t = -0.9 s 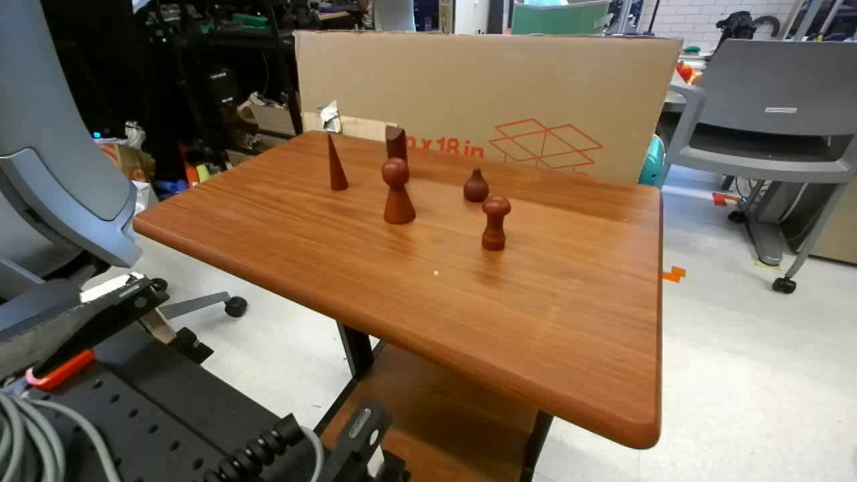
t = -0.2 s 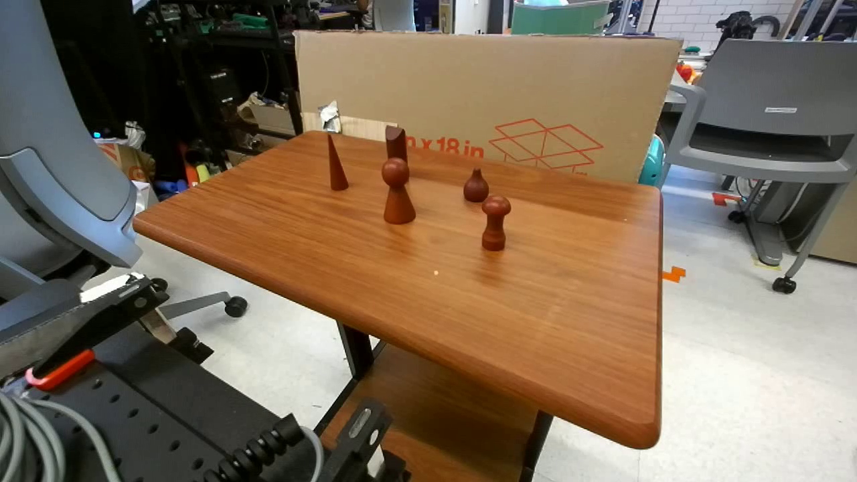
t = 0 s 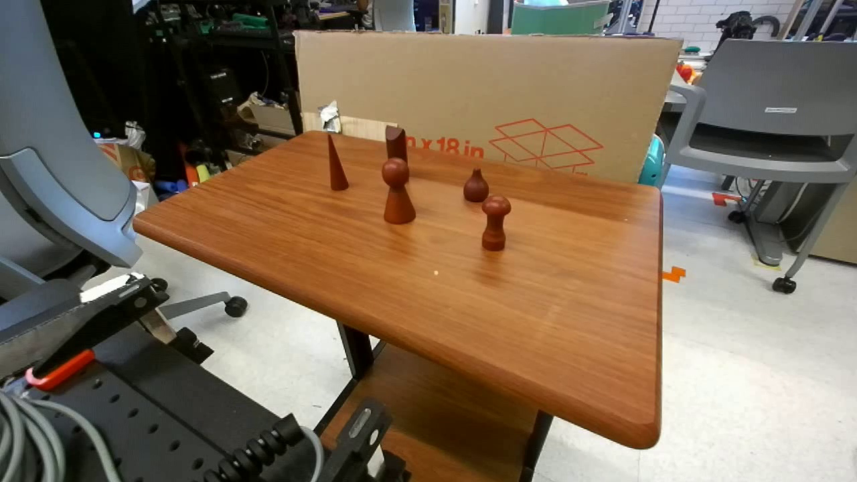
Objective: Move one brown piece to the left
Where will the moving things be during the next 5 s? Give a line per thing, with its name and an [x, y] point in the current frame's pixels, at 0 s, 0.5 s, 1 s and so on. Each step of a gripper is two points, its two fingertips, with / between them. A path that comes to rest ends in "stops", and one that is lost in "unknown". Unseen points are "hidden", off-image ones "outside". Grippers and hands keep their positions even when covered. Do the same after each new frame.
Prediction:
brown cone-shaped wooden piece with ball top: [398, 191] [398, 191] [398, 191] [398, 191] [398, 191] [398, 191] [398, 191] [401, 192] [412, 192] [412, 190] [327, 170]
gripper: outside outside outside outside [419, 47]/[340, 49] [431, 111]/[359, 111] [431, 147]/[365, 145] [428, 162]/[365, 160] [420, 177]/[385, 176] [427, 170]/[403, 171] [331, 146]/[306, 149]

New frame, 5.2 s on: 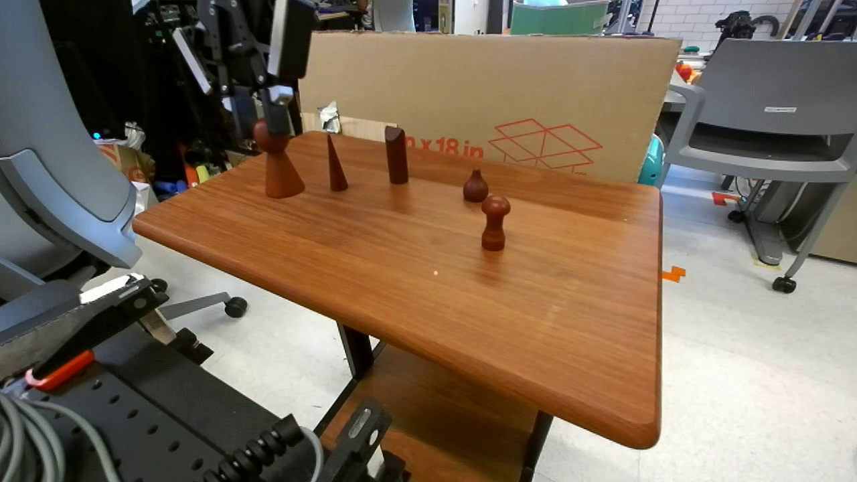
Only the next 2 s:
brown cone-shaped wooden piece with ball top: [279, 161] [247, 158] [264, 179] [276, 201] [277, 202]
gripper: [280, 133]/[255, 138] [242, 124]/[218, 129] [266, 158]/[243, 161] [278, 180]/[256, 181] [288, 166]/[244, 170]

